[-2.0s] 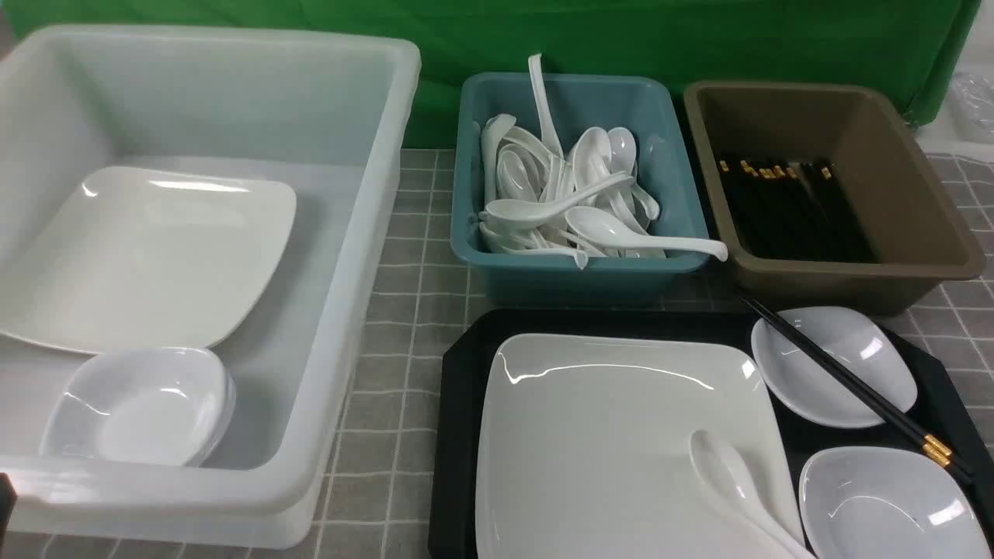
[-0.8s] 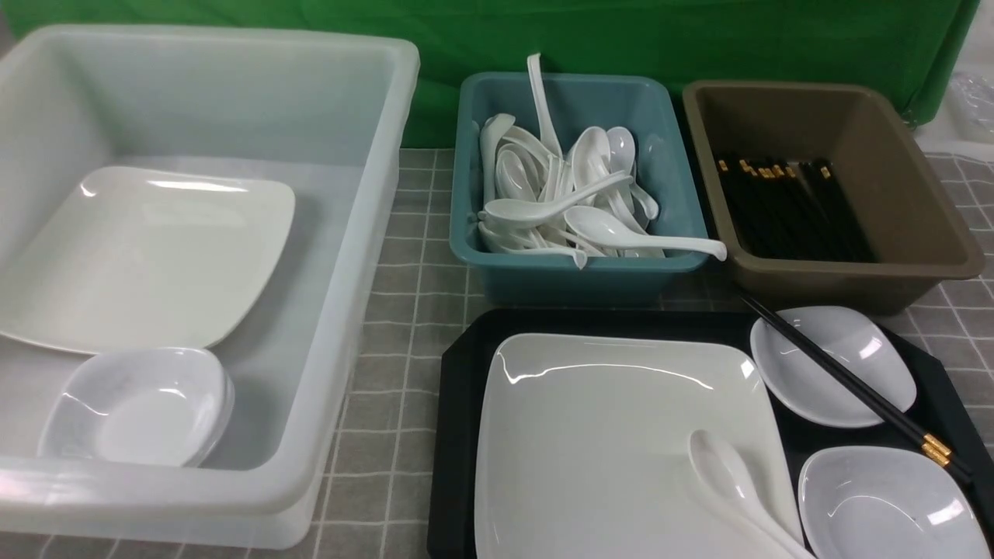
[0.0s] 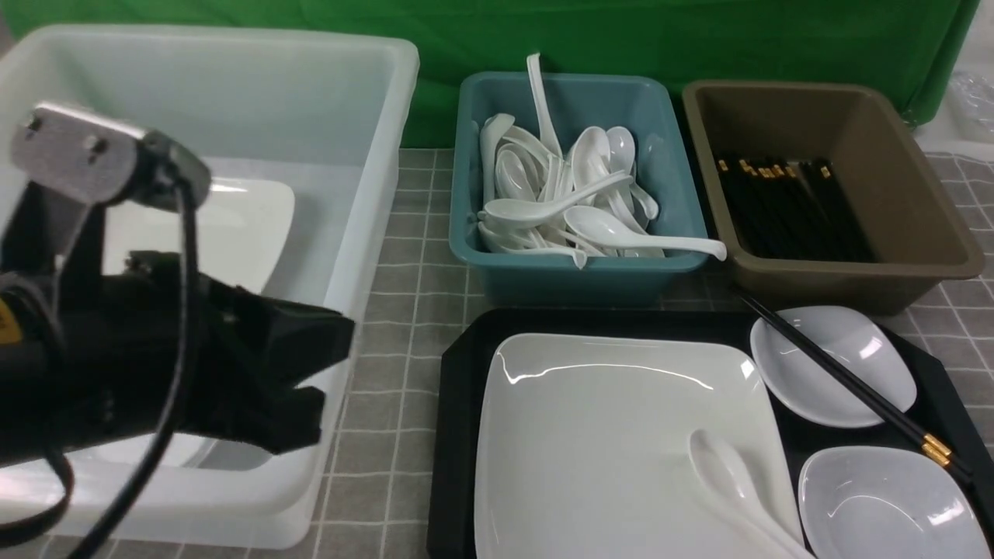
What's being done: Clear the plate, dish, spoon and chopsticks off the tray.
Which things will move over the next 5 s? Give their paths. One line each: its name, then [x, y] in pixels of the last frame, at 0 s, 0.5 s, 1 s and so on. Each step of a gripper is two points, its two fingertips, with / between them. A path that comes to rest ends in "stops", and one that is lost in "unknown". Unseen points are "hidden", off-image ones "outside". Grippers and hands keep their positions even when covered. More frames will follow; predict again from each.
black chopsticks with gold bands: [859, 387] [859, 387] [859, 387] [859, 387] [860, 390] [881, 377] [857, 165] [811, 192] [805, 208] stops
small white dish: [892, 509] [892, 509] [892, 509] [892, 509] [892, 509] [892, 533] stops
robot's left gripper: [334, 331]/[335, 332] [389, 344]/[390, 345] [355, 338]/[357, 339] [260, 425]/[261, 426] [260, 426]/[261, 428] [260, 390]/[261, 391] [236, 251]/[237, 253] [241, 269]/[242, 270] [237, 268]/[238, 269] [239, 277]/[241, 279] [241, 279]/[242, 280]
robot's right gripper: outside outside [889, 389]/[918, 375] [836, 376]/[884, 357] [820, 388]/[846, 376] [857, 391]/[867, 382] [805, 141]/[820, 134] [775, 137]/[819, 135] [872, 283]/[906, 271] outside outside

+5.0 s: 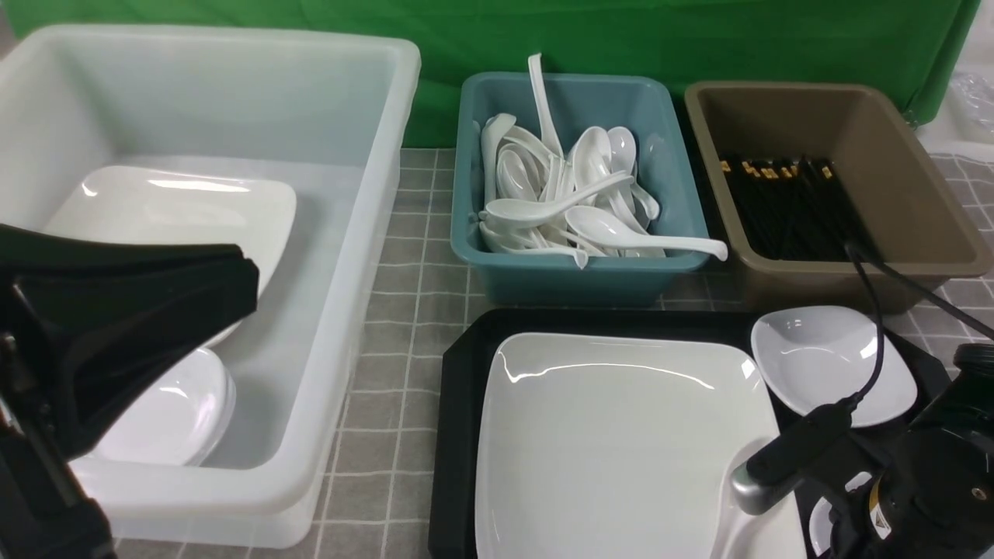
small white dish: [892, 529] [904, 489] [637, 163] [121, 283] [125, 323] [128, 363] [132, 404] stops
small white dish: [834, 366] [834, 366] [834, 366] hidden hidden hidden [834, 366] [834, 366] [834, 366] [848, 377] [865, 390]
robot's left gripper: [241, 279]/[242, 280] [240, 279]/[242, 281] outside outside outside outside outside [50, 401]/[52, 402] [244, 334]/[246, 335] [245, 368]/[246, 370] [246, 376]/[247, 378]
robot's right gripper: outside [871, 524]/[877, 519] [627, 222]/[634, 215] [14, 325]/[19, 314] [91, 405]/[95, 397] [100, 435]/[123, 399] [100, 373]/[141, 319] [615, 175]/[622, 165] [863, 424]/[897, 382] [796, 436]/[822, 394] [827, 417]/[836, 406]

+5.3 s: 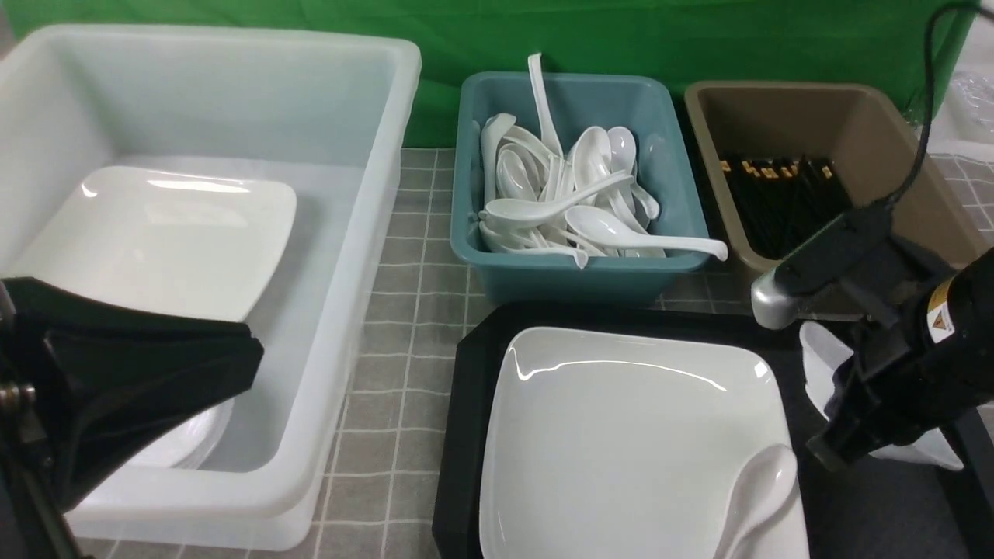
small white dish: [876, 398] [360, 163] [145, 265] [99, 380] [116, 403] [123, 401] [123, 401] hidden hidden hidden [123, 401]
white soup spoon: [755, 503] [752, 500] hidden hidden hidden [752, 500] [752, 500] [752, 500] [758, 503] [757, 387] [631, 106]
large white square plate: [641, 455] [641, 455] [641, 455] [641, 455] [641, 455] [641, 455] [641, 455] [641, 455] [642, 449] [647, 439] [652, 433]
robot's left gripper: [239, 353]/[240, 355] outside outside outside outside outside [337, 328]/[338, 329] [675, 534]/[679, 538] [699, 530]/outside [692, 511]/[702, 525] [605, 133]/[622, 146]
robot's right gripper: [841, 412]/[847, 407] [393, 173]/[401, 164] [41, 340]/[48, 331] [75, 404]/[88, 384] [120, 447]/[161, 371] [283, 138]/[292, 129] [951, 349]/[961, 342] outside outside outside outside

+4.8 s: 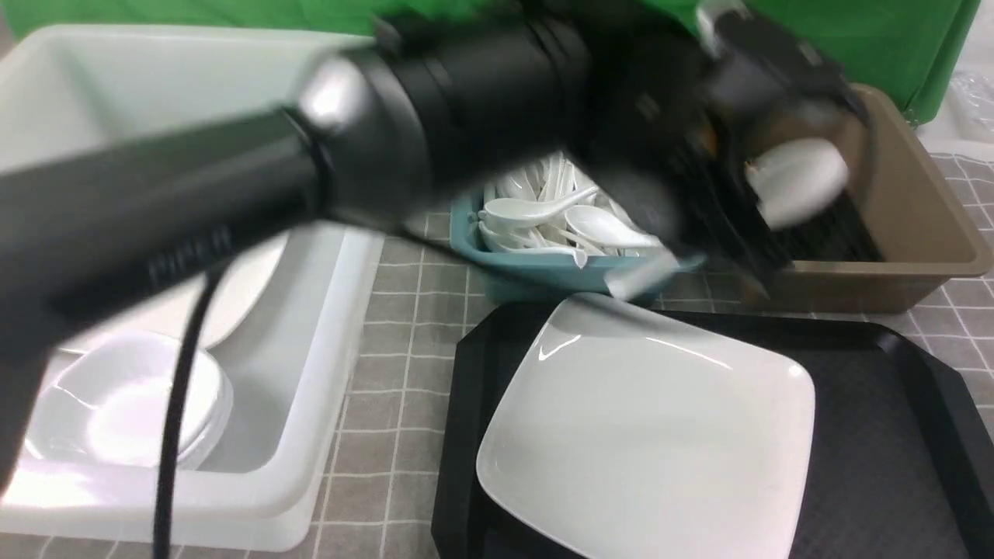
white soup spoon: [745, 208] [595, 164] [572, 203] [572, 203] [572, 203] [572, 203] [572, 203] [572, 203] [572, 203] hidden [572, 203]
large white square plate: [652, 433] [652, 433] [652, 433] [652, 433] [652, 433] [652, 433] [655, 436] [659, 442] [697, 393] [565, 244] [204, 186]
robot's left gripper: [699, 225]/[711, 236] [535, 114]/[598, 145] [482, 49]/[485, 52] [444, 459]/[444, 459] [567, 529]/outside [569, 487]/[553, 544] [559, 512]/[553, 537] [623, 508]/[623, 512] [621, 456]/[621, 461] [478, 280]/[479, 285] [169, 173]/[172, 177]
robot's right gripper: outside outside [888, 467]/[915, 439] [805, 537]/[827, 503] [972, 538]/outside outside outside outside outside outside outside

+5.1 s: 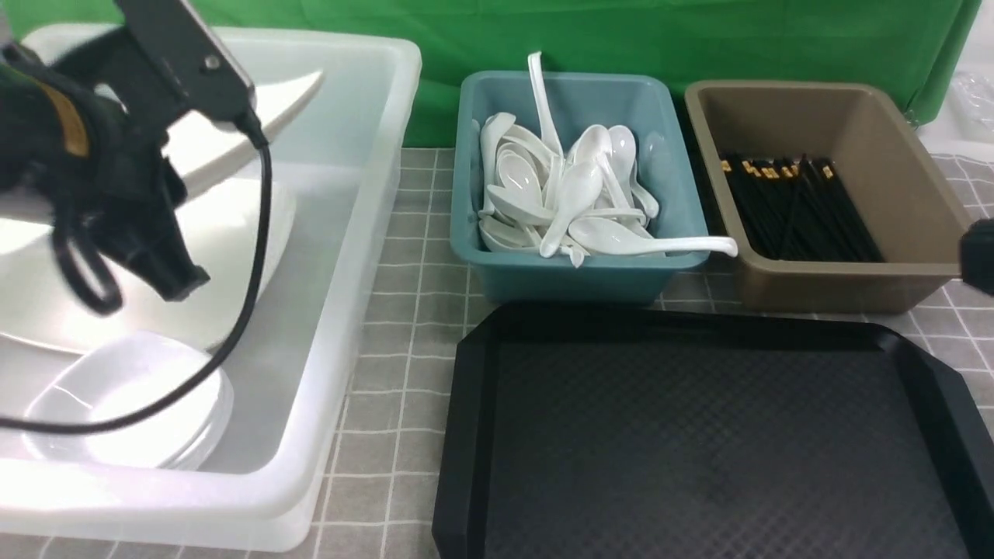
large white square plate: [132, 174] [106, 256] [112, 248] [124, 256] [138, 253] stops
robot's left gripper: [159, 193]/[162, 196] [163, 260]/[165, 262] [206, 262]/[209, 263] [227, 286]/[239, 294] [212, 217]/[264, 243] [215, 72]/[216, 73] [94, 277]/[95, 278] [174, 447]/[175, 448] [175, 474]/[176, 475] stops
robot's right gripper: [983, 251]/[987, 247] [966, 294]/[970, 290] [948, 327]/[952, 323] [943, 364]/[948, 359] [941, 367]/[946, 361] [944, 379]/[951, 372] [943, 386]/[954, 375] [989, 354]/outside outside outside outside

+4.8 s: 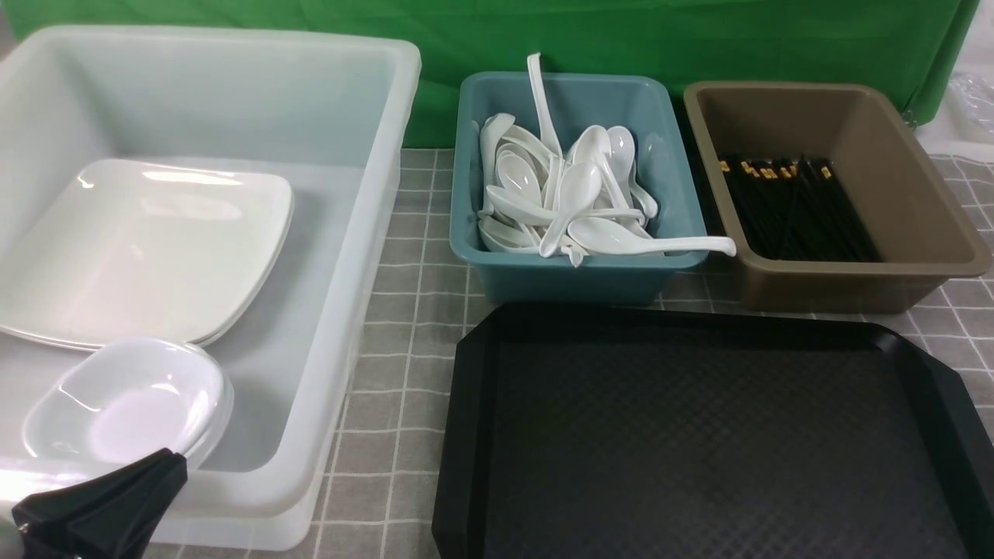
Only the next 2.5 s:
robot's left gripper: [175, 474]/[176, 474] [167, 471]/[168, 471] outside stops

